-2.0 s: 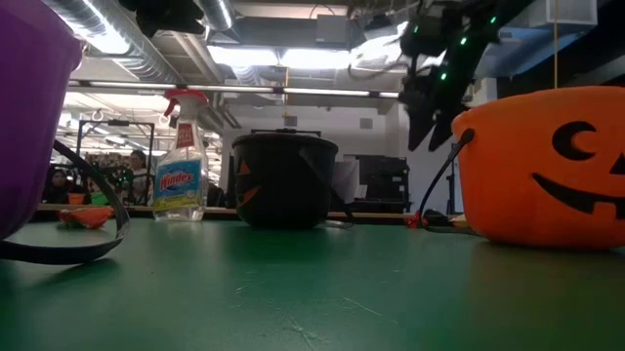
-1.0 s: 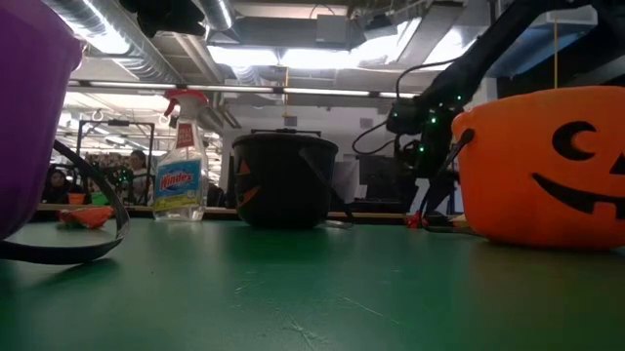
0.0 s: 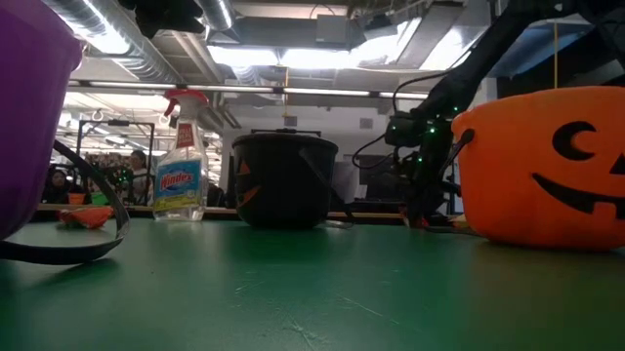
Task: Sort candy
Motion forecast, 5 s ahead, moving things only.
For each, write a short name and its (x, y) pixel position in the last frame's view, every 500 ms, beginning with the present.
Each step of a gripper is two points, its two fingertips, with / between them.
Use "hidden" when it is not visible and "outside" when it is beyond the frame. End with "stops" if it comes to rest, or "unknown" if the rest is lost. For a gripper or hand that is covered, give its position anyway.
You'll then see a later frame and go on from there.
small red candy packet: (416, 221) (399, 190) (358, 140) (320, 99) (302, 110) hidden hidden hidden hidden hidden hidden
robot's left gripper: (203, 28)/(201, 14) (203, 27)/(200, 12) (203, 26)/(201, 11) (204, 24)/(202, 9) (208, 19)/(205, 3) (209, 24)/(206, 8) (210, 68)/(209, 56) (213, 88)/(213, 78) (212, 105)/(214, 96) (170, 127)/(171, 119) (123, 133)/(122, 126)
robot's right gripper: (410, 228)/(415, 228) (399, 204)/(402, 205) (361, 155)/(364, 157) (311, 97)/(313, 101) (292, 111)/(298, 119) (303, 74)/(311, 89) (327, 26)/(333, 40) (339, 41)/(344, 55) (361, 33)/(365, 51) (361, 20)/(364, 38) (361, 30)/(363, 48)

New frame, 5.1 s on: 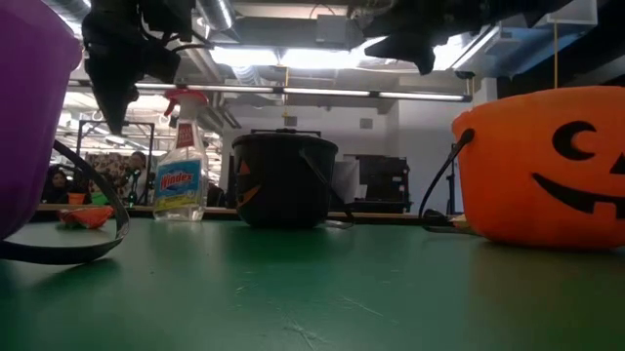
red candy packet: (45, 214) (45, 214) (45, 214) (45, 214) (48, 211) (123, 156) (241, 70) (284, 107) hidden hidden hidden
robot's left gripper: (117, 133)/(116, 126) (91, 145)/(92, 138) (101, 181)/(98, 177) (81, 215)/(80, 213) (67, 220)/(66, 221) (114, 173)/(114, 173) (254, 58)/(254, 57) (296, 91)/(297, 85) (281, 80)/(281, 68) (241, 63)/(239, 51) (201, 68)/(199, 53)
robot's right gripper: (362, 34)/(364, 51) (361, 30)/(362, 46) (361, 30)/(362, 45) (362, 32)/(362, 46) (362, 31)/(362, 45) (361, 30)/(362, 45) (358, 21)/(360, 37) (357, 14)/(359, 31) stops

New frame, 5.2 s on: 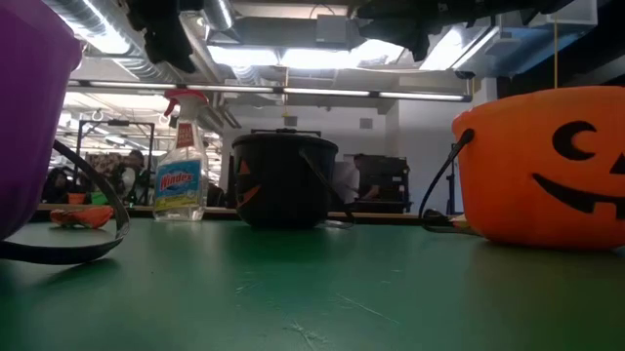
robot's left gripper: (193, 69)/(190, 54) (197, 57)/(193, 39) (194, 49)/(188, 29) (185, 59)/(177, 43) (158, 85)/(152, 66) (155, 88)/(150, 69) (141, 90)/(135, 69) (132, 91)/(126, 70) (131, 92)/(125, 71) (129, 93)/(122, 71) (133, 95)/(128, 75)

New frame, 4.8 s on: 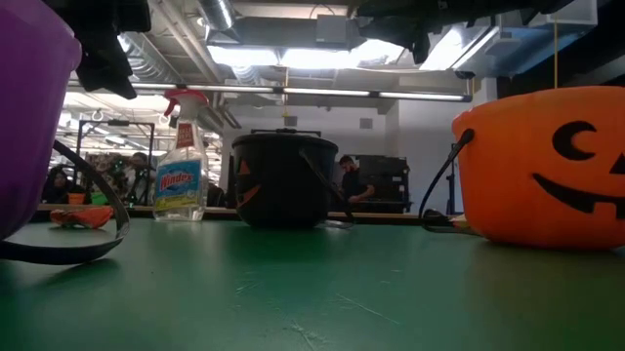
orange candy packet: (82, 217) (82, 217) (82, 217) (82, 217) (82, 217) (84, 217) (87, 217) (108, 217) (126, 217) stops
robot's left gripper: (132, 95)/(127, 74) (133, 95)/(128, 75) (88, 146)/(82, 130) (68, 183)/(65, 173) (60, 203)/(54, 196) (51, 223)/(48, 222) (58, 231)/(63, 235) (70, 231)/(71, 234) (125, 183)/(125, 183) (131, 179)/(131, 180) (130, 201)/(131, 201)

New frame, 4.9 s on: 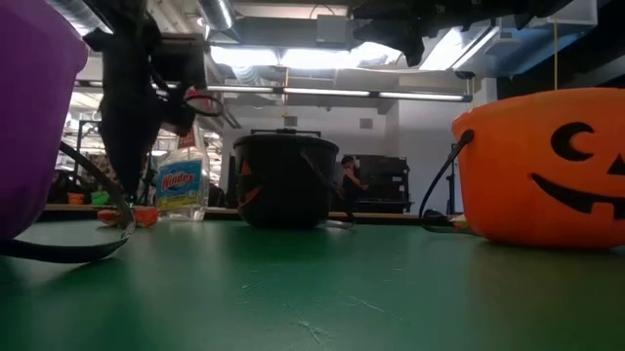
orange candy packet: (128, 217) (128, 217) (129, 217) (134, 202) (141, 165) (179, 123) (188, 115) (207, 92) (219, 84) (221, 82) (224, 76)
robot's left gripper: (132, 195)/(132, 194) (128, 224)/(129, 228) (128, 227)/(128, 229) (133, 209)/(133, 209) (143, 164)/(143, 163) (183, 129)/(183, 127) (193, 119)/(193, 116) (211, 97)/(210, 94) (224, 86)/(223, 82) (226, 84)/(226, 81) (229, 78)/(228, 74)
robot's right gripper: (352, 15)/(353, 34) (354, 25)/(355, 43) stops

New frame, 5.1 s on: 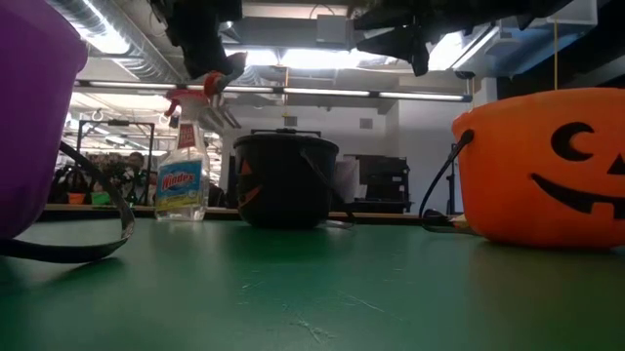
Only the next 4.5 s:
orange candy packet: (225, 75) (235, 65) (267, 23) (277, 25) (288, 26) (293, 27) (292, 30) (291, 33) (288, 35) (281, 36)
robot's left gripper: (230, 77)/(229, 73) (242, 68)/(241, 64) (278, 14)/(276, 8) (286, 0)/outside (305, 17)/(304, 11) (303, 19)/(303, 13) (298, 27)/(297, 19) (297, 31)/(296, 20) (290, 34)/(290, 31) (285, 37)/(285, 36)
robot's right gripper: (353, 27)/(357, 47) (357, 22)/(361, 39) (352, 18)/(355, 36) outside/(308, 13) outside/(290, 27) (287, 5)/(288, 20) (287, 8)/(288, 22) (287, 8)/(288, 23) (287, 6)/(288, 21) outside/(291, 5)

